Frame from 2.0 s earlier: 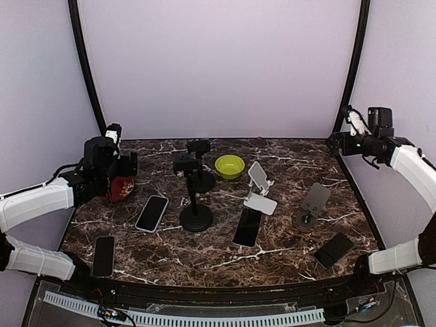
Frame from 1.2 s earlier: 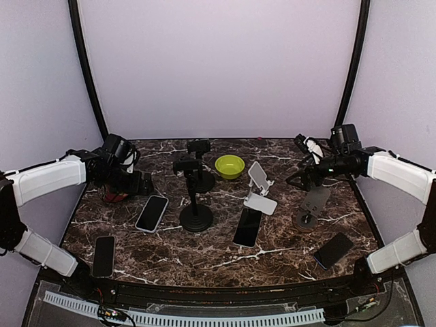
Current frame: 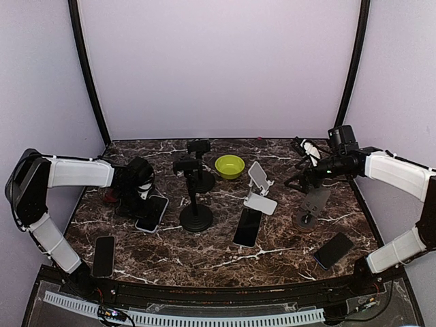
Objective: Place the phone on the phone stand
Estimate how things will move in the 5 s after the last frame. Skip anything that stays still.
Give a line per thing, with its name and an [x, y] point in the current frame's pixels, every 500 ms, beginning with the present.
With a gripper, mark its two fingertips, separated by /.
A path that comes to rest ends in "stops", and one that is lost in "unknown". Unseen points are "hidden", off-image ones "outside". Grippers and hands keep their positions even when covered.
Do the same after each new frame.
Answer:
phone with white-edged case: [152, 213] [152, 213] [153, 214] [147, 216] [132, 159] [175, 95] [248, 107] [260, 105] [267, 110] [288, 116] [313, 147]
robot's left gripper: [134, 217]/[158, 223] [138, 218]/[162, 225] [140, 219]/[159, 225] [135, 221]/[155, 226] [120, 171]/[143, 173] [141, 99]/[167, 107] [223, 111]/[244, 132] [233, 106]/[255, 128] [244, 113]/[264, 137] [240, 108]/[266, 136] [236, 124]/[264, 149]
robot's right gripper: [285, 184]/[296, 167] [285, 184]/[295, 168] [283, 187]/[293, 170] [281, 189]/[291, 172] [281, 159]/[292, 143] [283, 116]/[293, 108] [287, 95]/[294, 90] [283, 100]/[287, 98] [278, 105]/[279, 105] [295, 103]/[296, 103] [321, 137]/[323, 136]

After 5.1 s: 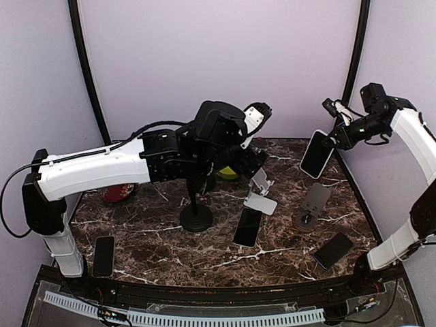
phone with white-edged case: [317, 154] [317, 159] [323, 157] [322, 174] [320, 182] [319, 186] [317, 188] [319, 189] stops
robot's left gripper: [236, 129]/[264, 154] [239, 143]/[265, 167] [240, 143]/[266, 167] [241, 144]/[268, 168] [241, 145]/[268, 168] [241, 145]/[268, 168] [242, 145]/[269, 169] [243, 146]/[269, 169] [245, 150]/[270, 174] [243, 194]/[266, 215] [231, 226]/[255, 244]
robot's right gripper: [323, 143]/[324, 142] [324, 148]/[325, 147] [331, 140]/[333, 139] [328, 163]/[329, 162] [327, 170]/[328, 169] [324, 175]/[326, 174] [324, 176]/[325, 175] [324, 178]/[326, 177] [322, 183]/[334, 177] [318, 157]/[334, 149] [309, 147]/[322, 140]

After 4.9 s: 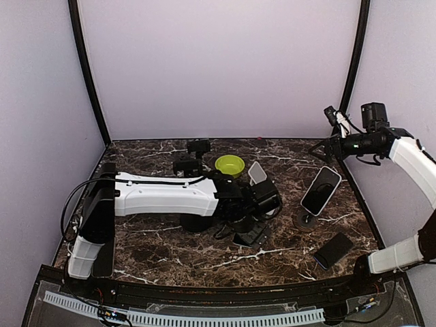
black phone with thin grey rim: [104, 256] [104, 256] [104, 256] [104, 256] [104, 256] [104, 256] [104, 256] [104, 256] [104, 255] [112, 242] [132, 233]
robot's left gripper: [236, 221]/[261, 240] [199, 252]/[218, 277] [132, 237]/[162, 247] [98, 252]/[128, 252] [93, 251]/[119, 240] [93, 253]/[119, 243] [88, 251]/[112, 238] [96, 248]/[117, 236] [115, 236]/[127, 229] [134, 230]/[137, 228] [153, 205]/[167, 201]
robot's right gripper: [310, 151]/[324, 144] [308, 147]/[321, 139] [308, 147]/[319, 140] [305, 149]/[316, 142] [301, 154]/[310, 145] [300, 157]/[308, 147] [299, 159]/[307, 149] [299, 159]/[307, 149] stops

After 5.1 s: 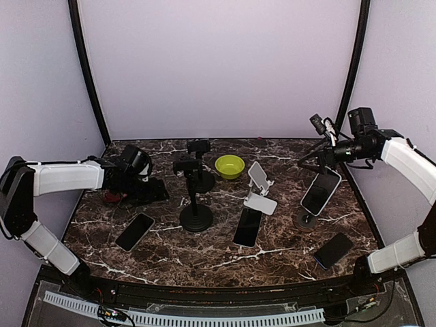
black phone with thin grey rim: [135, 232] [135, 232] [137, 233] [148, 239] [149, 239] [149, 239] [149, 237] [148, 205] [148, 135] [187, 95] [227, 87]
robot's left gripper: [150, 202]/[168, 197] [124, 223]/[149, 224] [126, 229]/[151, 229] [139, 237]/[163, 238] [135, 243]/[161, 247] [134, 244]/[159, 250] [136, 245]/[158, 250] [134, 210]/[157, 214] [127, 144]/[152, 150] [158, 91]/[182, 102] [212, 93]/[233, 113]
robot's right gripper: [298, 163]/[306, 153] [298, 166]/[306, 156] [298, 166]/[306, 156] [297, 168]/[304, 157] [296, 169]/[303, 158] [295, 170]/[301, 159] [294, 172]/[301, 161] [284, 153]/[292, 141] [270, 121]/[278, 114] [256, 103]/[263, 100] [247, 87]/[252, 87]

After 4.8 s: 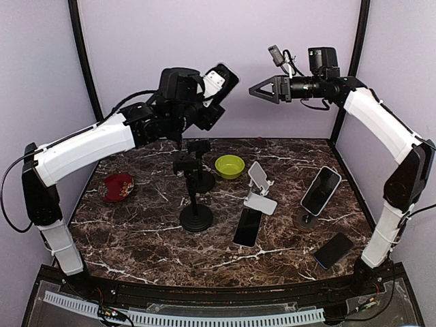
black phone with thin grey rim: [218, 87] [237, 87] [252, 86] [273, 102] [285, 143] [280, 178] [278, 183] [279, 187] [277, 175] [272, 162] [268, 164]
robot's left gripper: [195, 90]/[217, 107] [218, 87]/[239, 107] [223, 80]/[249, 107] [238, 78]/[270, 107] [261, 136]/[281, 161] [267, 162]/[279, 179] [276, 165]/[281, 174] [281, 173]/[282, 176] [278, 168]/[280, 170] [269, 150]/[272, 151] [264, 154]/[266, 155]
robot's right gripper: [250, 92]/[256, 90] [248, 86]/[249, 86] [253, 87]/[253, 87] [290, 86]/[290, 85] [296, 149]/[296, 147] [292, 172]/[291, 169] [289, 177]/[288, 174] [292, 184]/[286, 169] [308, 159]/[313, 143] [309, 161]/[319, 150] [309, 162]/[318, 150]

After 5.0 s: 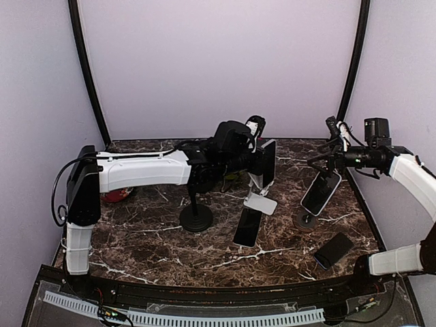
black phone with thin grey rim: [268, 164] [266, 165] [260, 165] [258, 167] [257, 169] stops
robot's left gripper: [264, 154]/[266, 155] [260, 155]/[263, 156] [254, 156]/[256, 156] [253, 157]/[256, 157] [249, 158]/[255, 158] [242, 158]/[255, 160] [236, 158]/[261, 161] [237, 151]/[265, 155] [261, 140]/[290, 159] [263, 198]/[286, 223] [234, 221]/[260, 234]

